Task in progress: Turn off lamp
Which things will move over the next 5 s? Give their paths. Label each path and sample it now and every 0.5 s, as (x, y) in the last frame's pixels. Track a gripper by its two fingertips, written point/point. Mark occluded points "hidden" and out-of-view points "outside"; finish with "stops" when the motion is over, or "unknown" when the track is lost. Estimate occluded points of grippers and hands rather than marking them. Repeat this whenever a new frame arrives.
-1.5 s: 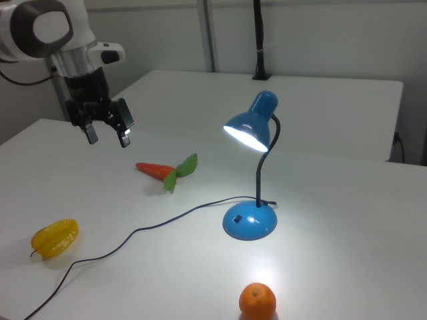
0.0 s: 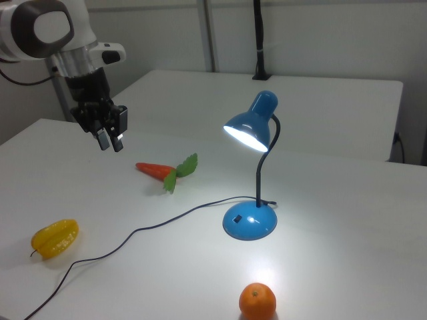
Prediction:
robot gripper: (105, 148)/(118, 150) (112, 151)/(118, 151) (138, 168)/(141, 167) (177, 193)/(180, 192) (201, 208)/(204, 206) (212, 214)/(215, 212) (222, 218)/(225, 216) (231, 220)/(234, 218) (234, 224)/(237, 222) (230, 228)/(233, 226) (192, 207)/(196, 205)

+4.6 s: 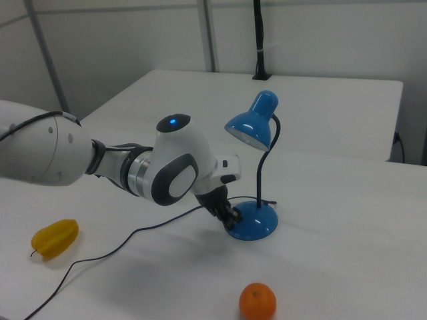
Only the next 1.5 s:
robot gripper: (230, 229)/(232, 227) (187, 204)/(192, 203) (144, 179)/(151, 178) (103, 155)/(112, 155)

